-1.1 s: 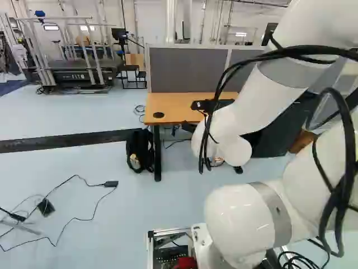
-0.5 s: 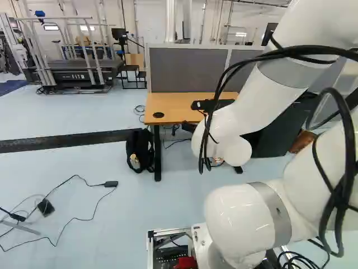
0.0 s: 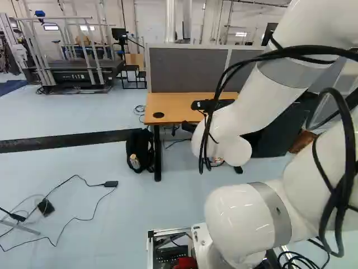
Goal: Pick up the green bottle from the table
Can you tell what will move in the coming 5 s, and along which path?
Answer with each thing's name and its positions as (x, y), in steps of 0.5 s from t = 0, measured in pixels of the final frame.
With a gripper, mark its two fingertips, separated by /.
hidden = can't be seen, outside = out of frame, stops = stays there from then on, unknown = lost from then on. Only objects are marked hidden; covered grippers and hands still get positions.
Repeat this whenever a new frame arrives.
green bottle with orange cap: hidden (241, 94) (228, 95) (214, 97) (201, 99) (193, 104) (186, 109) (181, 113) (186, 115) stops

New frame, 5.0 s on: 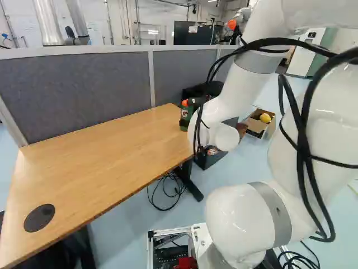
robot's right gripper: (181, 118)/(203, 117) (178, 117)/(200, 116) (175, 116)/(197, 114) (175, 114)/(196, 112) (176, 112)/(196, 111) (178, 112)/(193, 111) (181, 111)/(190, 111) (180, 108)/(189, 107) (180, 110)/(190, 109) (182, 110)/(193, 110) (183, 109)/(193, 108)

